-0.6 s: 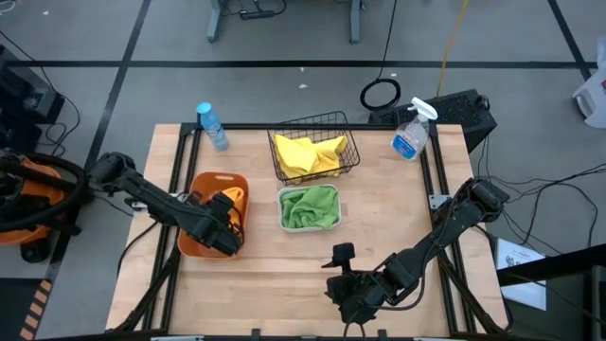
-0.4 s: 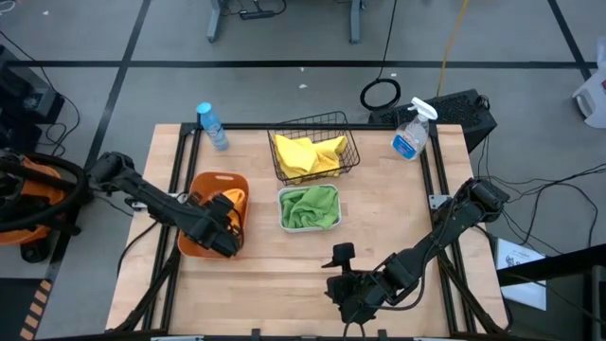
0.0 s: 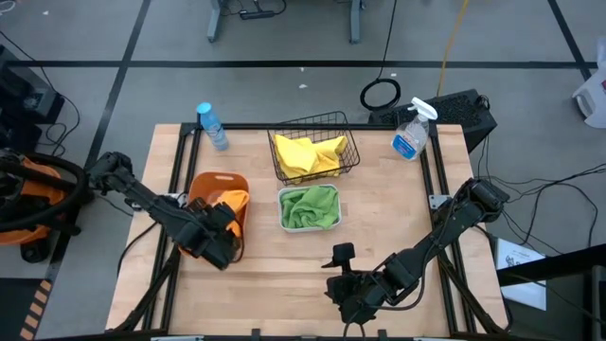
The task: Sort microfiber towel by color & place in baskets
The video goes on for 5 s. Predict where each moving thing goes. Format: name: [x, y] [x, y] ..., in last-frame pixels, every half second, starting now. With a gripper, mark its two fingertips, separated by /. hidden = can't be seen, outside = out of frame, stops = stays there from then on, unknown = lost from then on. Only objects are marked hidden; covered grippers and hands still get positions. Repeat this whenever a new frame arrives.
robot's left gripper: [219, 214]/[230, 227] [228, 202]/[233, 208] [223, 204]/[224, 205] [233, 194]/[234, 194] [253, 213]/[253, 214] [258, 213]/[258, 213] [257, 213]/[257, 213] [248, 207]/[248, 207] [246, 209]/[246, 209] [241, 208]/[241, 208] [236, 207]/[236, 207]
robot's right gripper: [326, 291]/[323, 267] [325, 290]/[323, 265] [325, 290]/[323, 265] [333, 274]/[330, 259] [361, 242]/[360, 241] [378, 221]/[378, 221] [379, 232]/[379, 232] [377, 234]/[377, 234] [378, 238]/[378, 238] [378, 229]/[378, 229] [380, 224]/[380, 224]

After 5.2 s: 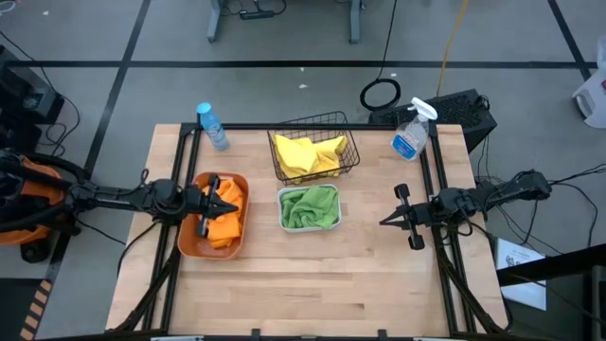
robot's right gripper: [380, 224]/[380, 224] [380, 217]/[380, 217] [381, 211]/[381, 211] stops

